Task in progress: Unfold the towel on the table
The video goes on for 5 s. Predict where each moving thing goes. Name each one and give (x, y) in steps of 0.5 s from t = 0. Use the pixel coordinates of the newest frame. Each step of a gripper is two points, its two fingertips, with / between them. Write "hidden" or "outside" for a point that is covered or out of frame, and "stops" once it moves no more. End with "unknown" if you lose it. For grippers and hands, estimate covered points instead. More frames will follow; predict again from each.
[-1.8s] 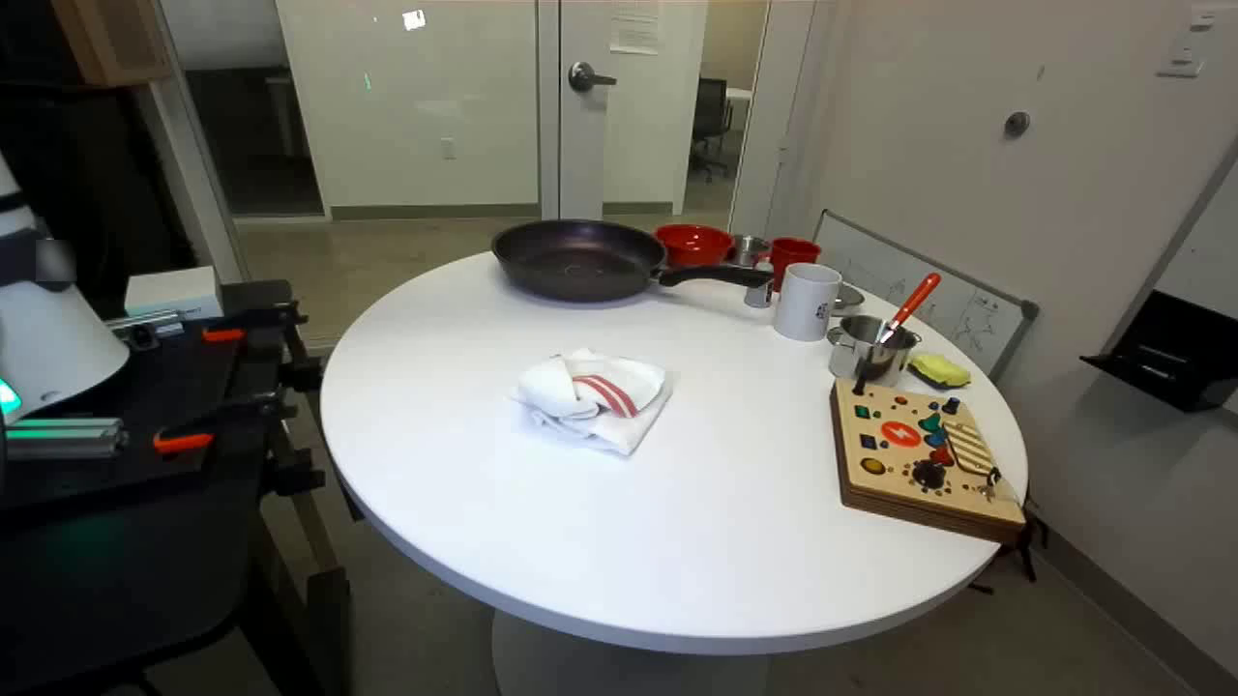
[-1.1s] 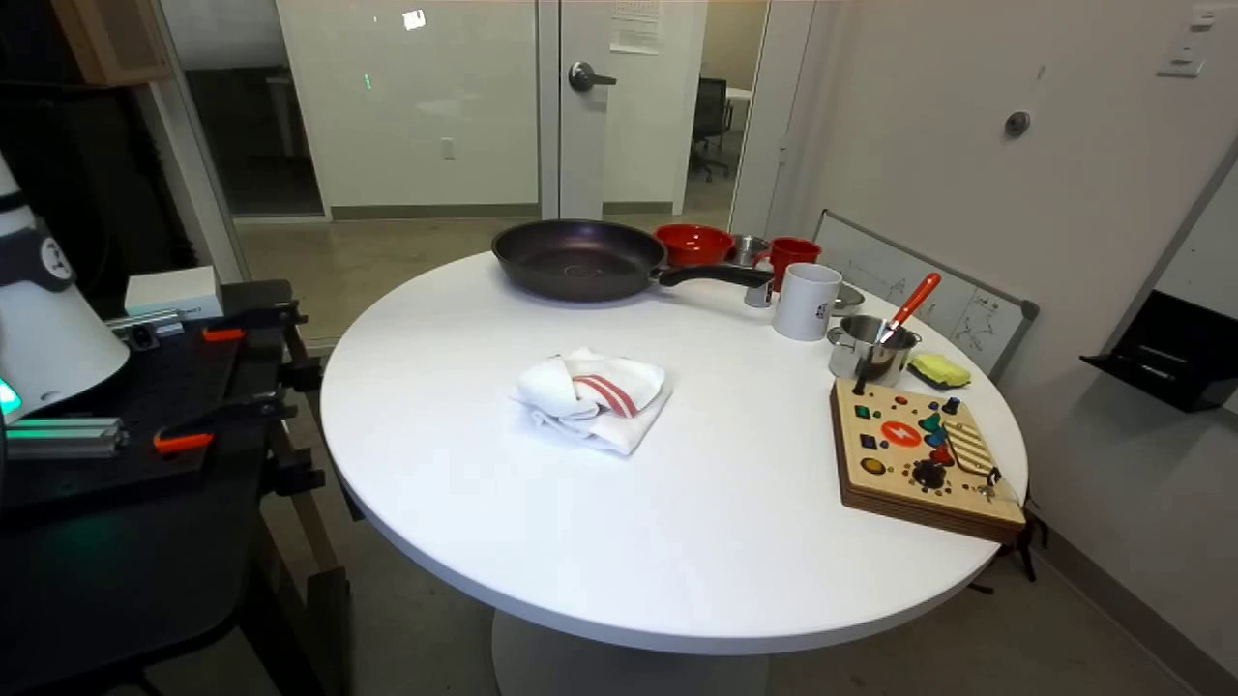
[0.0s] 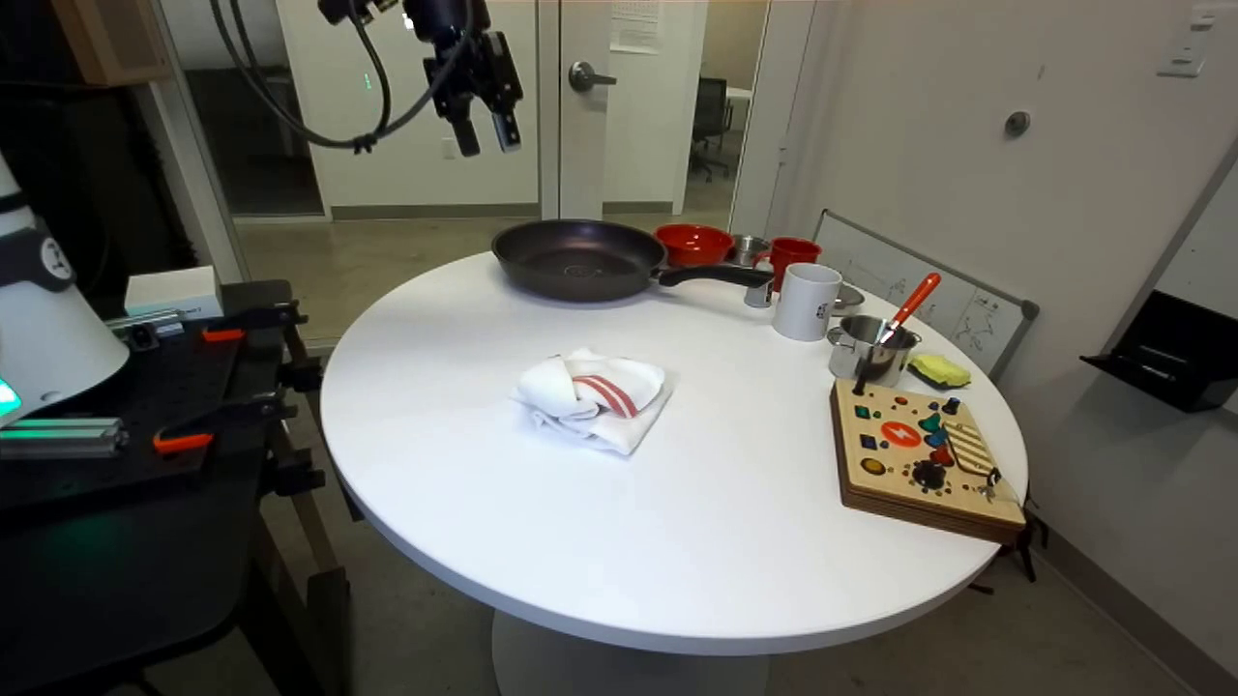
gripper: (514, 150)/(476, 155) (555, 240)/(537, 235) (526, 311)/(537, 288) (535, 294)/(530, 272) (540, 310)/(520, 289) (540, 310)/(520, 289) (546, 326)/(526, 304) (564, 347)/(540, 322) (558, 353)/(516, 328) (572, 356)/(513, 334) (570, 361)/(503, 343)

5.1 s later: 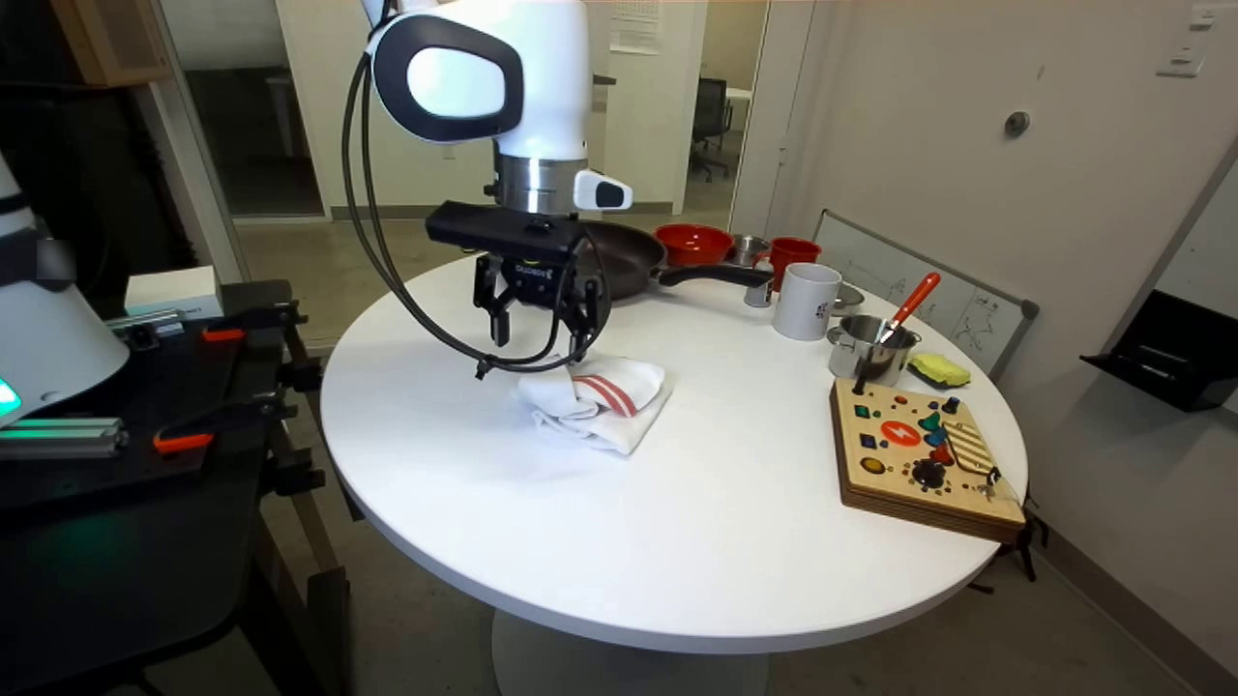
white towel with red stripes: (592, 400) (592, 400) (597, 401) (606, 403) (615, 407) (624, 413) (633, 418) (652, 420) (666, 421) (676, 422) (689, 429)
gripper: (574, 362)/(507, 346) (574, 380)/(521, 370) (594, 362)/(582, 360) (622, 362)/(621, 362) (660, 370)/(659, 370) (680, 393)/(679, 392) (689, 417)/(689, 416) (738, 412)/(738, 411) (753, 417)/(754, 416) (769, 410)/(770, 410) (796, 420)/(796, 419)

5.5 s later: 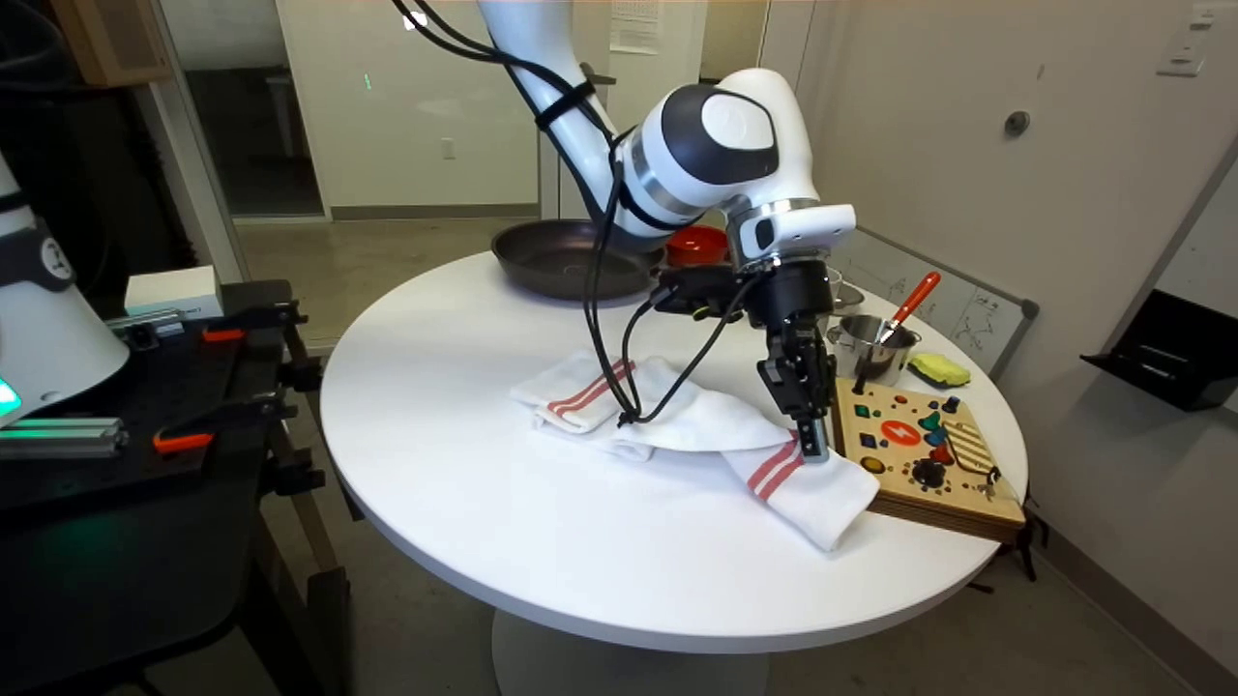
white towel with red stripes: (702, 437) (719, 440) (735, 442) (741, 451) (751, 455) stops
gripper: (819, 458)/(819, 457) (857, 439)/(858, 439) (884, 446)/(885, 445) (886, 469)/(887, 469) (911, 471)/(912, 471) (915, 477)/(927, 475) (905, 466)/(946, 458) (924, 417)/(965, 409) (937, 376)/(942, 365) (899, 362)/(880, 337) (767, 350)/(748, 317)

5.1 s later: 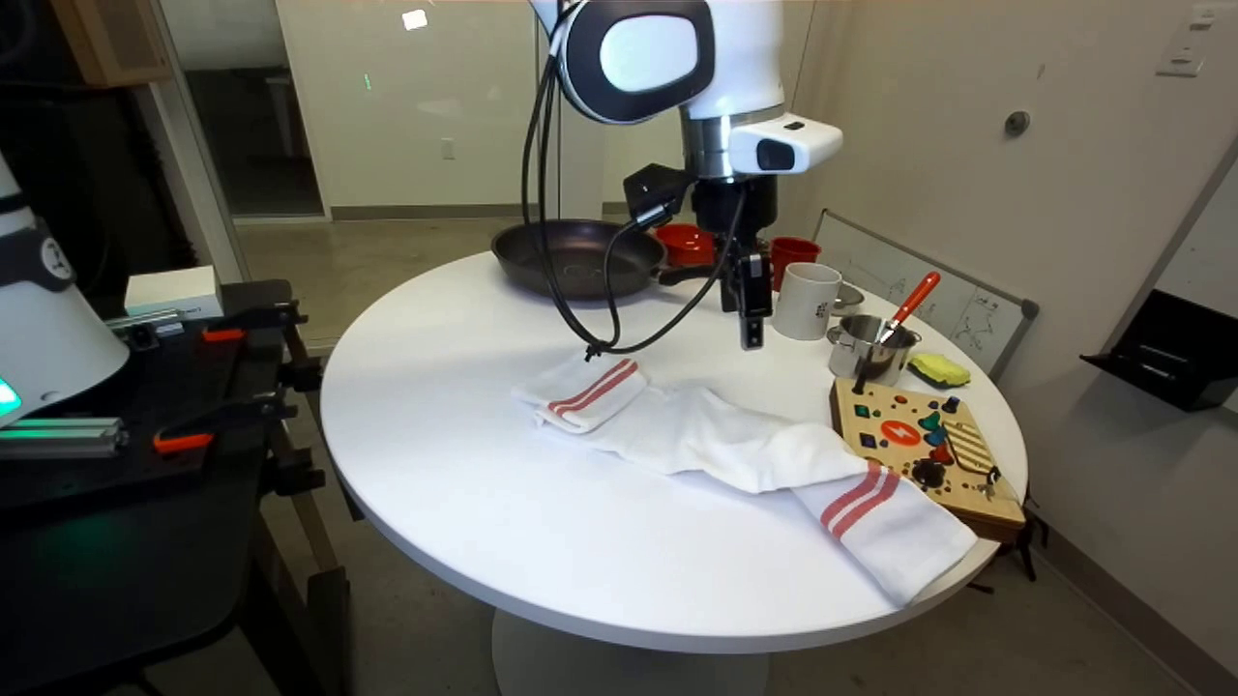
gripper: (756, 348)/(736, 314) (679, 355)/(654, 311) (595, 368)/(565, 315) (565, 370)/(519, 320) (583, 378)/(526, 338) (596, 378)/(532, 350) (583, 369)/(517, 350) (591, 367)/(525, 356) (592, 368)/(526, 362) (588, 374)/(523, 369) (582, 380)/(539, 377)

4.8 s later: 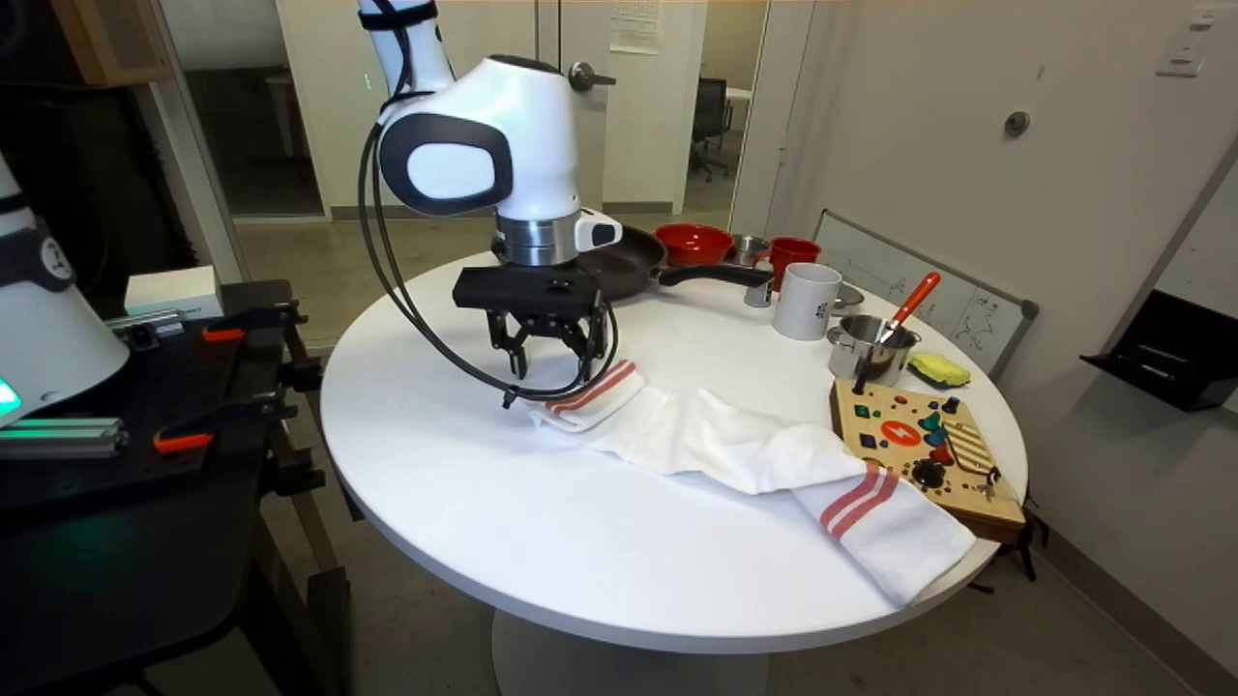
white towel with red stripes: (750, 462) (738, 468) (737, 470) (720, 470) (706, 472) (705, 481) (704, 487) (702, 487) (699, 484) stops
gripper: (583, 380)/(526, 375) (575, 380)/(555, 379) (574, 376)/(567, 375) (566, 353)/(560, 352) (560, 354)/(554, 353) (567, 352)/(562, 350) (582, 353)/(577, 351) (599, 357)/(577, 346) (594, 350)/(591, 349) (577, 336)/(574, 334) (550, 320)/(548, 318)

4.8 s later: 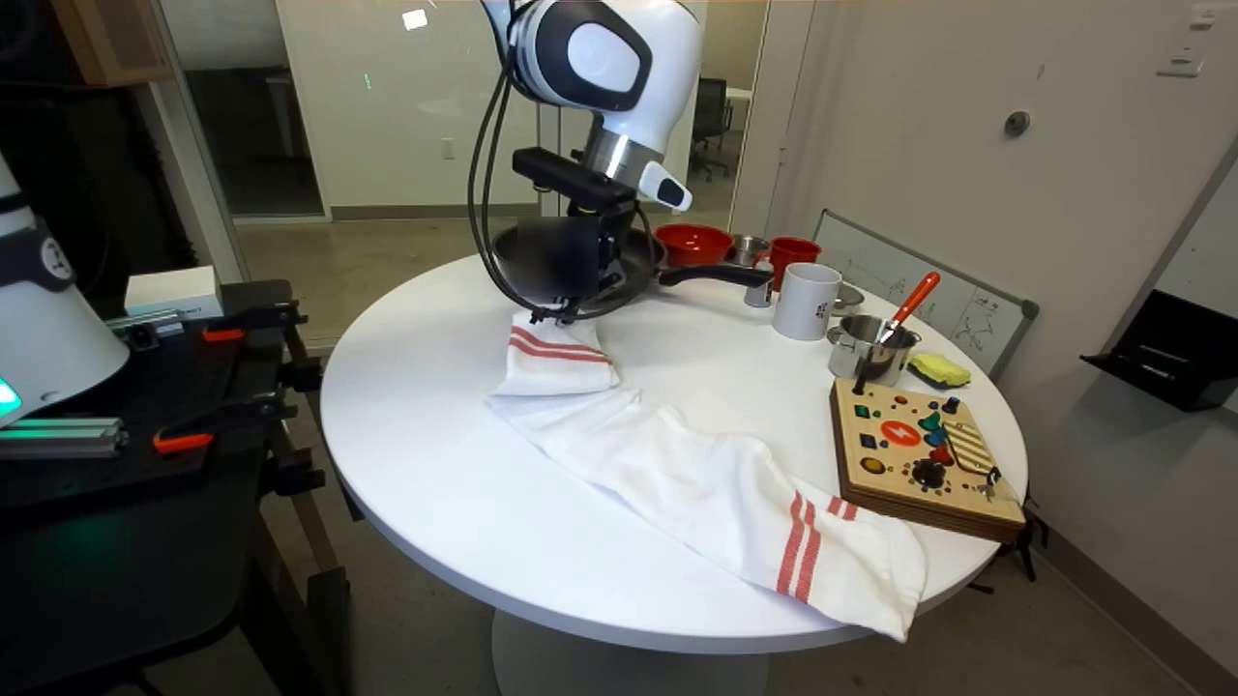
white towel with red stripes: (694, 479) (689, 476) (685, 472) (679, 469) (674, 466) (669, 464) (663, 461) (645, 448) (632, 441) (622, 437) (621, 437)
gripper: (562, 327)/(560, 325) (541, 310)/(540, 308) (520, 305)/(518, 302) (494, 295)/(492, 292) (476, 294)/(474, 292) (463, 300)/(461, 298) (458, 303)/(456, 300) (449, 294)/(446, 292) (436, 285)/(433, 283) (446, 290)/(421, 271) (522, 276)/(477, 248)

